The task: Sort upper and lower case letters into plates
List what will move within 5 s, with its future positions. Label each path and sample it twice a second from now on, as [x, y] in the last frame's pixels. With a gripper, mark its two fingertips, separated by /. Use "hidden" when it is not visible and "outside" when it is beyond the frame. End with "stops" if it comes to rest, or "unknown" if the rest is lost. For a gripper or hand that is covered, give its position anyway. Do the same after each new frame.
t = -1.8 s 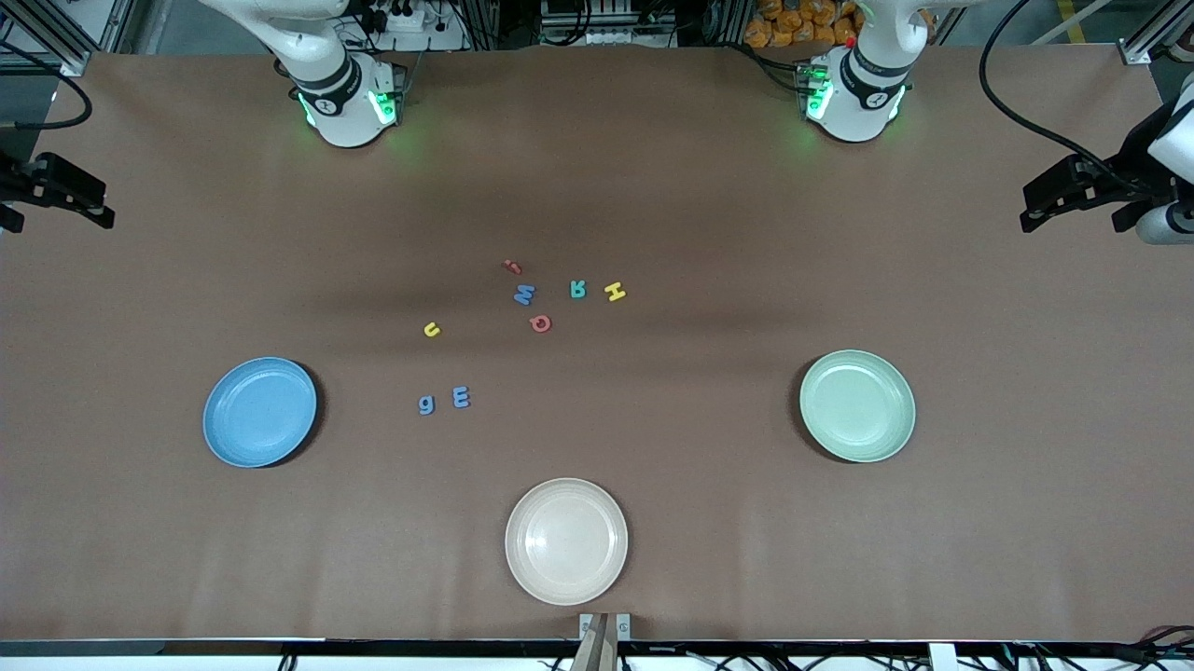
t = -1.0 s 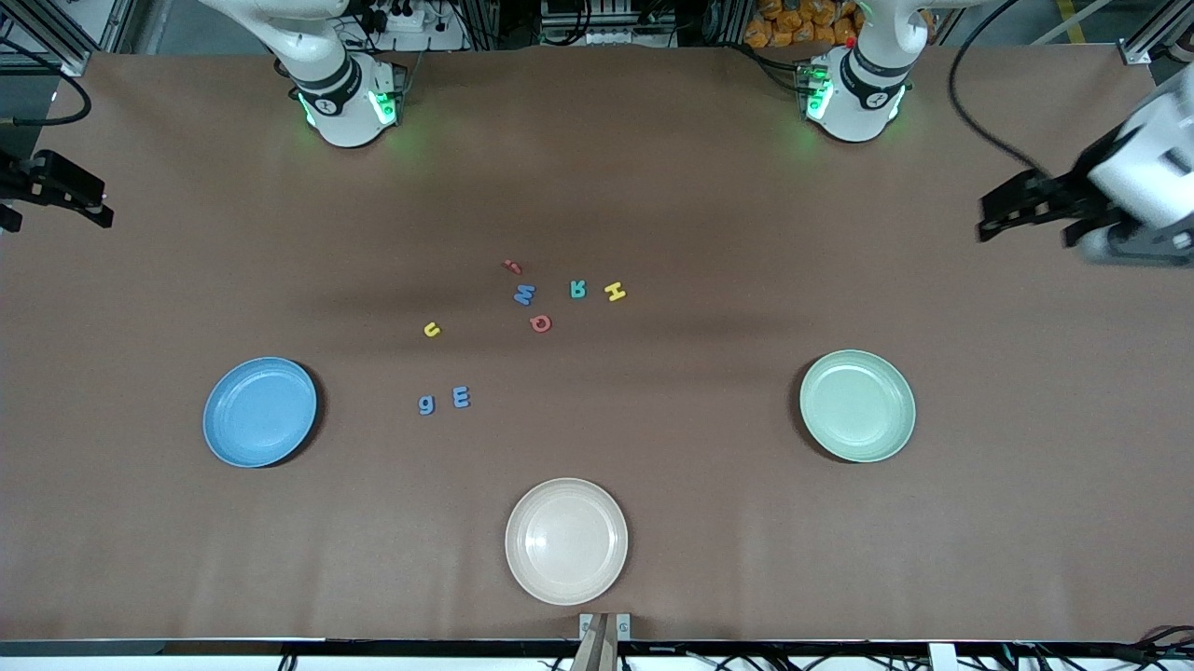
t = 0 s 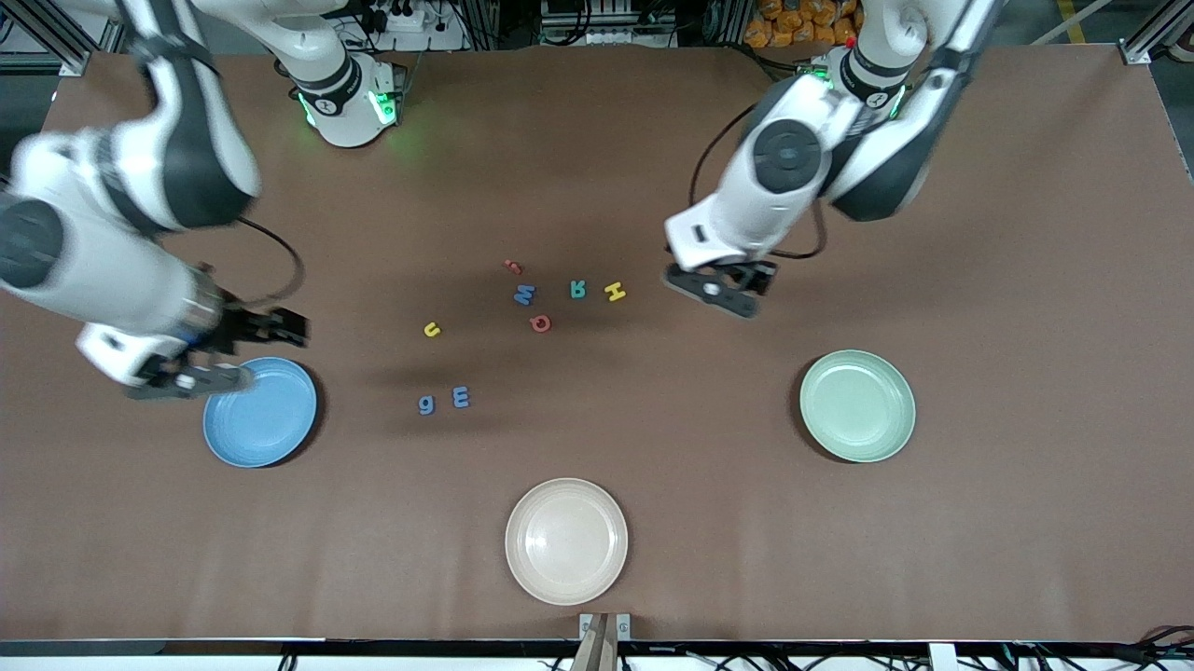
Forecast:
yellow letter H: [614, 291] [614, 291] [614, 291] [614, 291] [614, 291] [614, 291] [614, 291] [614, 291] hidden hidden [849, 416]
robot's left gripper: [685, 266]/[738, 289] [628, 251]/[667, 283] [607, 258]/[641, 291] [609, 273]/[639, 304] [606, 273]/[631, 300] [608, 277]/[631, 301] [608, 283]/[626, 303] [618, 302]/[629, 313] [724, 382]/[741, 390] [830, 407]/[849, 411] [844, 409]/[867, 413]
robot's right gripper: [234, 346]/[298, 339] [318, 342]/[371, 346] [377, 312]/[421, 332] [390, 313]/[426, 341] [414, 314]/[444, 344] [421, 313]/[450, 344] [421, 313]/[450, 344] [419, 313]/[448, 344] [420, 314]/[448, 344] [429, 327]/[441, 340] [429, 336]/[438, 344]

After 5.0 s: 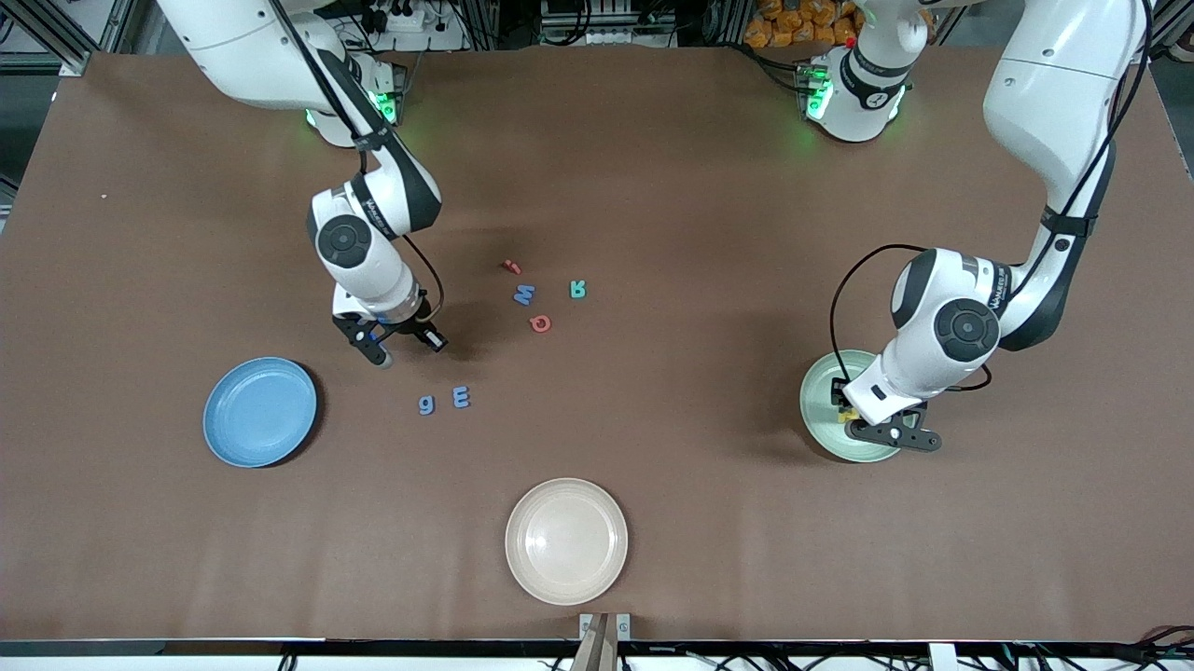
robot's left gripper: [843, 410]/[868, 414] [825, 408]/[879, 419] [805, 378]/[863, 392] [720, 349]/[776, 362] [619, 287]/[670, 300] [567, 271]/[614, 277] [563, 277]/[609, 279] [554, 282]/[600, 281] [556, 288]/[600, 288] [558, 285]/[595, 286] [568, 289]/[582, 290]
robot's right gripper: [428, 338]/[437, 346] [338, 381]/[349, 388] [235, 400]/[249, 404] [211, 417]/[250, 428] [238, 423]/[291, 433] [249, 420]/[303, 430] [254, 418]/[308, 428] [261, 418]/[315, 429] [275, 409]/[332, 423] [271, 410]/[329, 424] [282, 410]/[337, 425]

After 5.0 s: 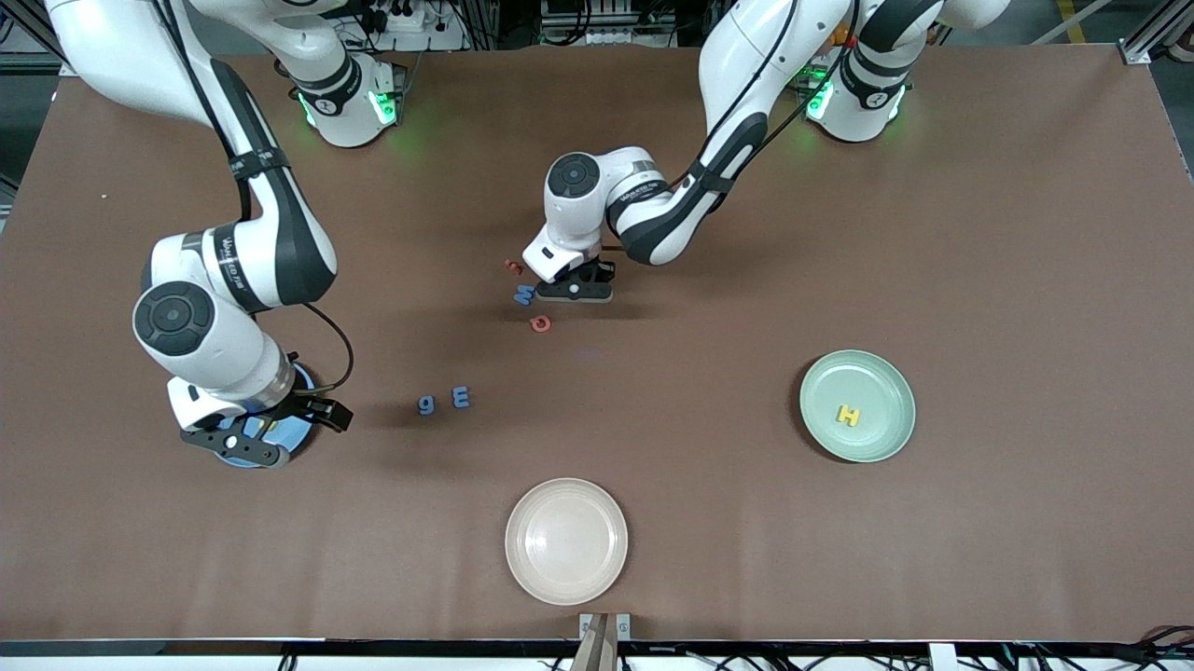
robot's left gripper: [568, 290]/[582, 290] [618, 345]/[633, 344] [773, 413]/[790, 415] [861, 422]/[878, 425] [843, 417]/[892, 426] [821, 401]/[877, 413] [708, 365]/[764, 371] [656, 350]/[710, 348] [616, 343]/[666, 331] [579, 347]/[619, 319] [544, 349]/[572, 314]
robot's right gripper: [283, 410]/[338, 425] [294, 409]/[347, 425] [305, 408]/[357, 424] [306, 408]/[358, 423] [309, 407]/[361, 423] [312, 407]/[364, 422] [346, 401]/[396, 419] [386, 399]/[431, 416] [387, 401]/[434, 411] [394, 401]/[441, 407] [397, 398]/[441, 402]

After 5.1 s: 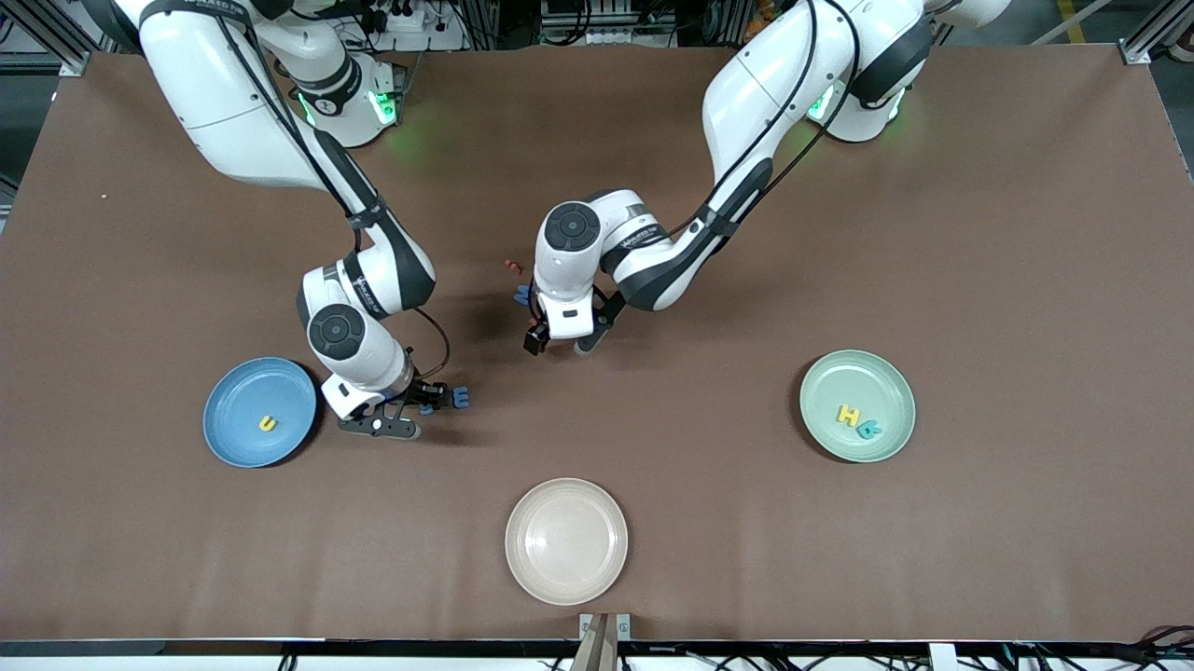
blue letter g: [425, 404] hidden hidden hidden hidden hidden [274, 438] stops
robot's left gripper: [539, 347]/[566, 312] [532, 341]/[559, 306] [530, 337]/[557, 303] [528, 342]/[554, 308] [532, 337]/[547, 318] [535, 334]/[547, 320] [562, 342]/[574, 329] [630, 383]/[648, 373] [785, 406]/[806, 401] [838, 405]/[858, 401] [829, 411]/[870, 406]
robot's right gripper: [402, 400]/[438, 404] [404, 409]/[418, 410] [301, 430]/[316, 431] [248, 428]/[276, 426] [263, 425]/[316, 421] [301, 421]/[352, 417] [368, 396]/[419, 399] [411, 357]/[462, 356] [462, 315]/[511, 304] [462, 308]/[505, 283] [487, 300]/[520, 266]

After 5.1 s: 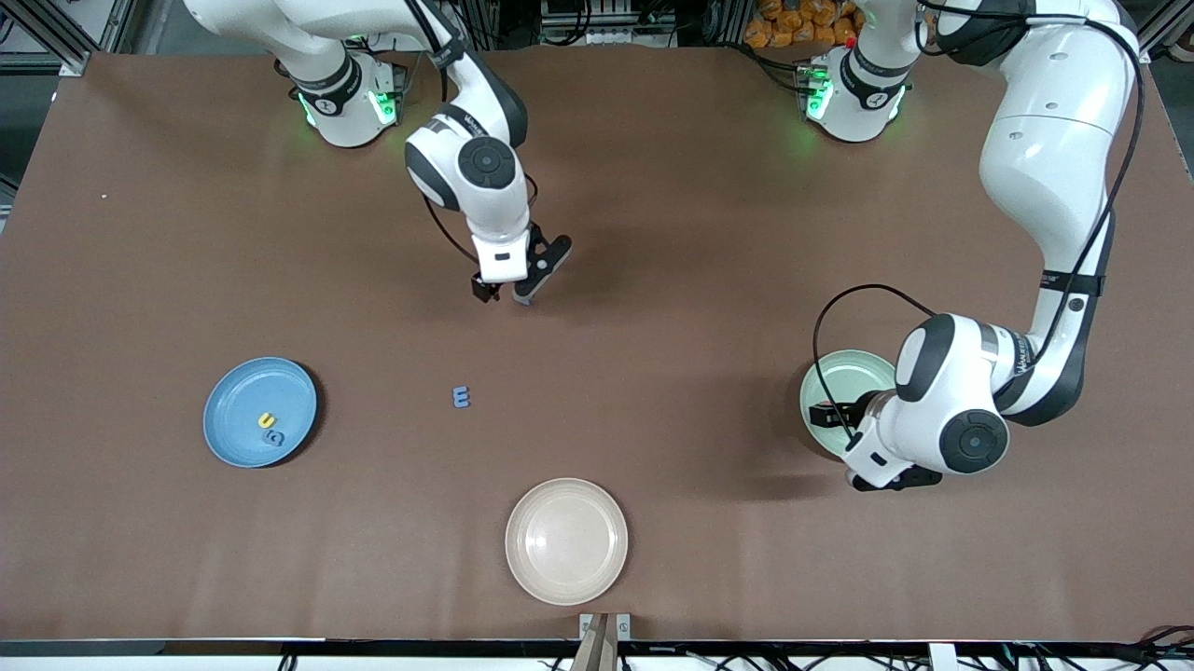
small red letter: hidden [513, 267] [513, 267] [513, 267] [513, 267] hidden hidden hidden hidden [272, 412] [274, 408]
robot's left gripper: [821, 411]/[870, 406] [838, 410]/[896, 408] [850, 398]/[911, 398] [837, 394]/[898, 395] [825, 390]/[886, 393] [824, 390]/[885, 393] [798, 380]/[858, 383] [664, 337]/[721, 346] [566, 306]/[616, 322] [527, 305]/[573, 324] [506, 279]/[551, 300]
robot's right gripper: [496, 294]/[527, 259] [511, 277]/[536, 241] [504, 275]/[527, 239] [503, 277]/[525, 241] [501, 282]/[523, 246] [510, 274]/[519, 260] [501, 275]/[503, 271] [387, 335]/[392, 332] [286, 382]/[292, 380] [237, 410]/[263, 401] [207, 414]/[262, 397]

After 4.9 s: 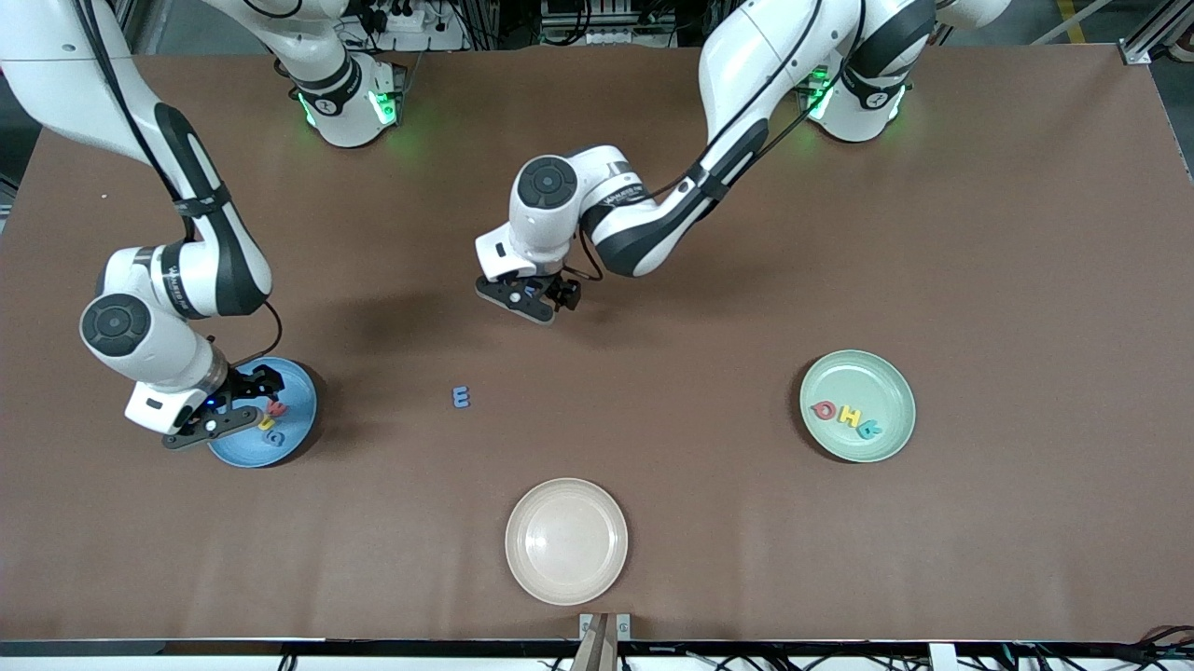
robot's left gripper: [510, 285]/[555, 306] [502, 275]/[547, 291] [506, 288]/[547, 301] [504, 286]/[542, 299] [507, 288]/[543, 300] [508, 285]/[540, 297] [517, 292]/[534, 299] [547, 323]/[564, 327] [695, 390]/[717, 393] [841, 414]/[862, 416] [829, 414]/[872, 418]
robot's right gripper: [219, 415]/[272, 397] [205, 420]/[259, 407] [224, 429]/[277, 418] [263, 424]/[312, 416] [271, 421]/[320, 416] [264, 417]/[314, 412] [248, 408]/[299, 404] [285, 414]/[337, 406] [370, 418]/[421, 406] [418, 412]/[466, 403] [433, 403]/[480, 396]

